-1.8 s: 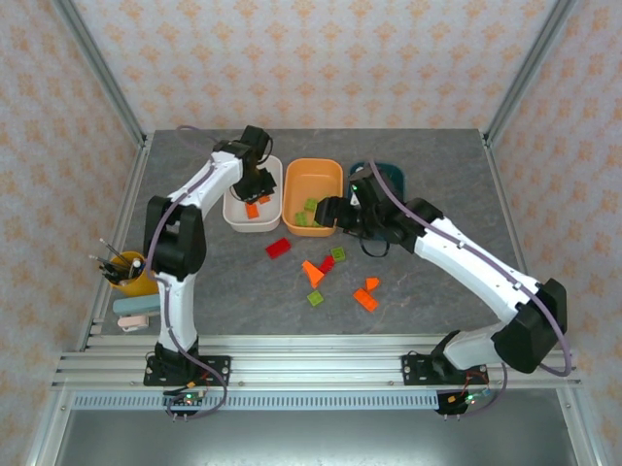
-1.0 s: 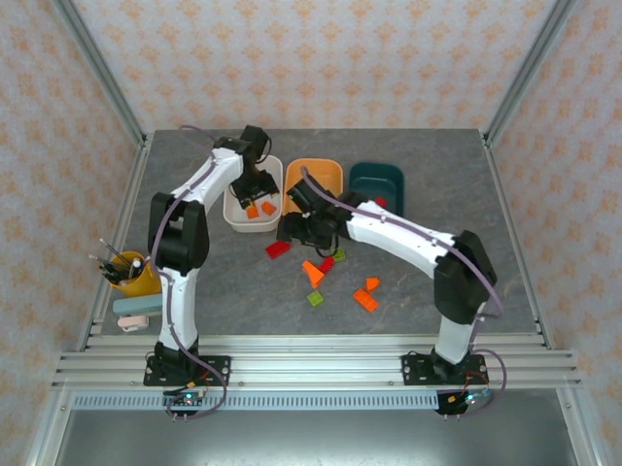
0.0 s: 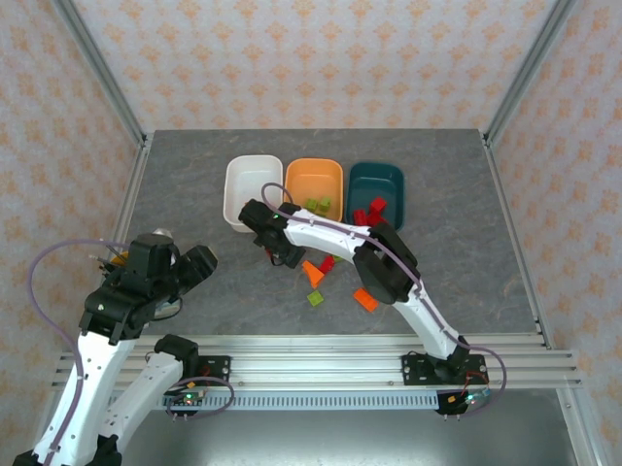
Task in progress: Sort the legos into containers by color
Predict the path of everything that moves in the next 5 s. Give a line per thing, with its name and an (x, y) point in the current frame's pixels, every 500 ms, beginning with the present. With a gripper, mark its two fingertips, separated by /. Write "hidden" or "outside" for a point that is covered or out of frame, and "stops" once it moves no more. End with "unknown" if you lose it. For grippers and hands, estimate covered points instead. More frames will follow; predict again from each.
red rectangular lego brick: (278, 248) hidden hidden (370, 187) (371, 189) (372, 192) (373, 195) (373, 195) (373, 195) hidden hidden
orange wedge lego brick: (313, 274) (313, 274) (313, 274) (313, 274) (313, 274) (313, 274) (313, 274) (307, 263) (273, 217) (246, 184) (244, 192)
robot's left gripper: (187, 273)/(210, 257) (185, 281)/(208, 265) (215, 266)/(235, 252) (273, 243)/(297, 234) (281, 246)/(305, 237) (291, 269)/(310, 257) (306, 274)/(318, 265) (307, 273)/(314, 269) (260, 213)/(268, 209) (241, 182)/(248, 181) (236, 191)/(251, 190)
robot's right gripper: (269, 244)/(291, 258) (277, 248)/(285, 253) (316, 227)/(325, 231) (364, 191)/(372, 194) (359, 186)/(377, 192) (349, 198)/(371, 201) (360, 244)/(382, 247) (360, 245)/(381, 247) (333, 229)/(352, 232) (317, 211)/(336, 216) (322, 219)/(342, 224)

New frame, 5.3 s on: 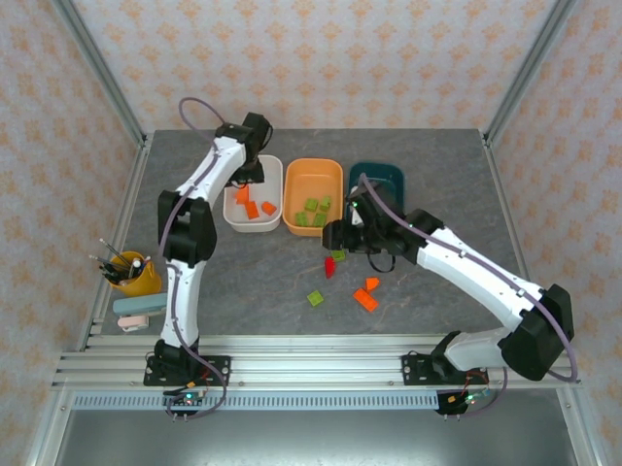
green square lego brick: (315, 298) hidden hidden (312, 285) (308, 216) (303, 191) (300, 192) (300, 192) (300, 192) (300, 192) hidden
red sloped lego brick: (329, 267) hidden hidden hidden (329, 267) (329, 267) (329, 267) (329, 267) (329, 267) (326, 267) (343, 218)
robot's left gripper: (230, 184)/(250, 182) (225, 231)/(254, 221) (219, 287)/(243, 273) (224, 285)/(248, 272) (243, 258)/(267, 244) (242, 252)/(267, 239) (252, 257)/(276, 244) (290, 262)/(316, 256) (272, 270)/(298, 262) (268, 271)/(293, 263) (293, 252)/(319, 245)
robot's right gripper: (327, 239)/(348, 240) (311, 312)/(332, 300) (308, 307)/(325, 296) (308, 292)/(318, 288) (301, 191)/(310, 191) (299, 188)/(313, 189) (306, 179)/(325, 181) (349, 242)/(372, 243) (328, 275)/(347, 274) (324, 265)/(332, 265) (353, 206)/(359, 207)

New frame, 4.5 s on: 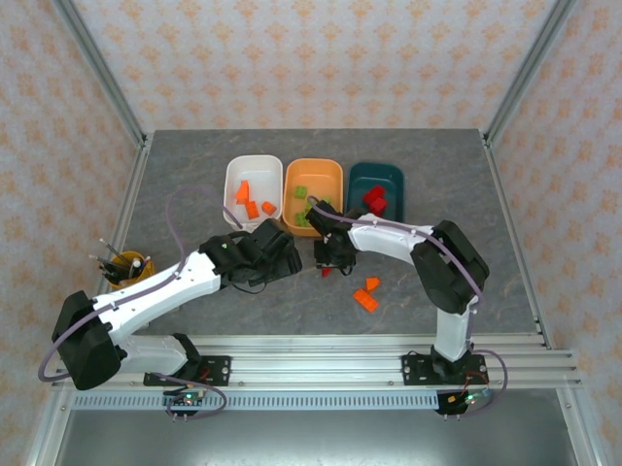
red sloped lego brick: (326, 267) (343, 218) (353, 190) (351, 192) (351, 192) (351, 192) (351, 192) (351, 192) (351, 192) (351, 192) hidden
orange rectangular lego brick: (365, 300) (365, 300) (365, 300) (365, 300) (365, 300) (365, 301) (365, 302) (363, 301) (331, 283) (281, 225) (262, 192)
robot's left gripper: (268, 271)/(293, 263) (293, 251)/(319, 244) (314, 244)/(340, 238) (339, 264)/(366, 264) (346, 304)/(373, 303) (355, 307)/(380, 298) (358, 308)/(374, 300) (358, 306)/(368, 303) (326, 291)/(335, 289) (271, 228)/(280, 225) (252, 184)/(260, 182)
robot's right gripper: (324, 265)/(331, 265) (353, 204)/(360, 206) (352, 189)/(361, 192) (359, 182)/(378, 188) (394, 230)/(415, 236) (417, 239)/(440, 247) (428, 245)/(452, 254) (423, 249)/(446, 258) (403, 255)/(424, 263) (366, 239)/(384, 248) (322, 205)/(339, 214)

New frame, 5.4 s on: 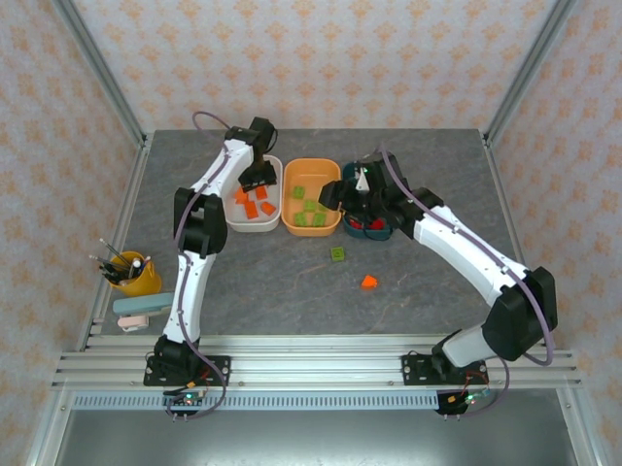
green square lego brick: (337, 254) (337, 254) (337, 254) (337, 254) hidden hidden hidden (317, 188) stops
robot's left gripper: (252, 190)/(266, 186) (238, 163)/(261, 154) (253, 257)/(280, 249) (238, 262)/(264, 251) (239, 251)/(265, 240) (244, 224)/(271, 212) (245, 230)/(273, 219) (287, 255)/(315, 251) (362, 268)/(390, 270) (354, 279)/(378, 291) (358, 279)/(376, 287)
robot's right gripper: (321, 199)/(340, 209) (339, 215)/(362, 220) (329, 253)/(352, 251) (332, 257)/(344, 255) (329, 234)/(338, 233) (311, 176)/(319, 177) (305, 179)/(322, 181) (352, 175)/(372, 180) (414, 257)/(435, 267) (437, 267)/(460, 280) (432, 266)/(455, 279)

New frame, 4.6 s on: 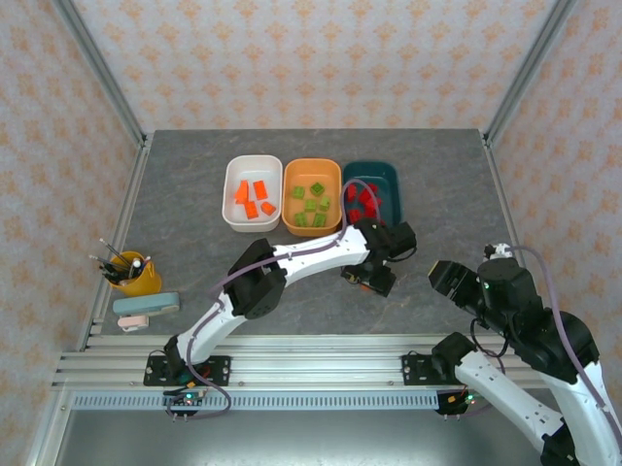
small orange lego brick: (367, 282) (367, 281) (350, 263) (305, 219) (260, 175) (270, 178) stops
robot's left gripper: (355, 279)/(378, 290) (361, 279)/(377, 286) (365, 278)/(375, 282) (309, 207)/(321, 206) (256, 177)/(266, 172) (263, 179)/(275, 171) (250, 174)/(269, 162) (217, 229)/(252, 216) (165, 246)/(203, 236) (175, 231)/(210, 226) (182, 226)/(216, 220)
robot's right gripper: (436, 268)/(459, 281) (430, 265)/(453, 278) (421, 259)/(445, 271) (368, 234)/(388, 243) (316, 190)/(335, 199) (298, 175)/(318, 184) (307, 174)/(328, 181) (370, 199)/(408, 206) (429, 226)/(465, 238) (433, 219)/(465, 231) (426, 216)/(458, 226)

